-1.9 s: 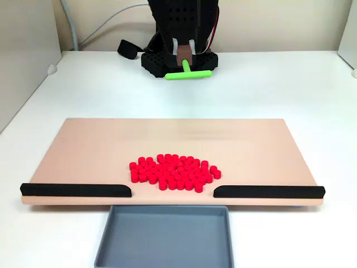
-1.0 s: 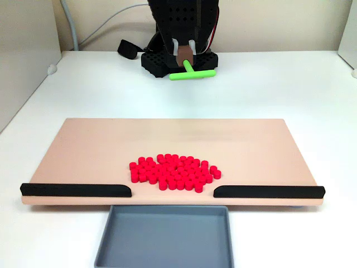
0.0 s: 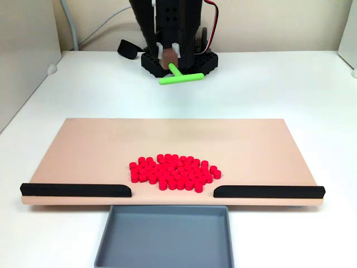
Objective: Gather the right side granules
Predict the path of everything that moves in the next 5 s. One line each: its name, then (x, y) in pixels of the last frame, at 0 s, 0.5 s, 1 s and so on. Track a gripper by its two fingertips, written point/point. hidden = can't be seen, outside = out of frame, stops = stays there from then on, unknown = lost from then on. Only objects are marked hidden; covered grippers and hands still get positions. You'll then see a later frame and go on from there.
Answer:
green T-shaped pusher with brown handle: (176, 70) (169, 73) (111, 88) (86, 111) (76, 139) (88, 145) (98, 152) (101, 156) (106, 159) (108, 160) (110, 162)
gripper: (159, 55)/(168, 55) (141, 64)/(147, 62) (93, 84)/(98, 81) (60, 105)/(66, 102) (46, 132)/(52, 128) (60, 137)/(65, 132) (69, 146)/(74, 142) (74, 152)/(79, 147) (77, 155)/(82, 150) (79, 159)/(84, 153) (82, 159)/(86, 154)

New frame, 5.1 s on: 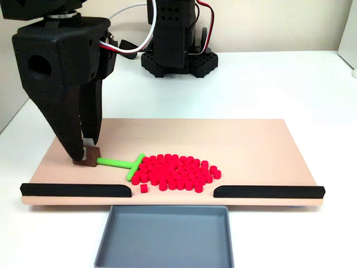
green T-shaped pusher with brown handle: (111, 162) (115, 163) (117, 163) (121, 164) (119, 161) (115, 156) (108, 127) (121, 96) (151, 88) (172, 89) (174, 87)
gripper: (83, 160)/(87, 155) (86, 161)/(90, 156) (89, 162)/(93, 157) (93, 163)/(97, 158) (97, 163)/(101, 158) (94, 161)/(98, 155) (74, 126)/(79, 122) (102, 80)/(111, 78) (140, 70)/(150, 69) (165, 70)/(175, 71) (163, 61)/(172, 61)

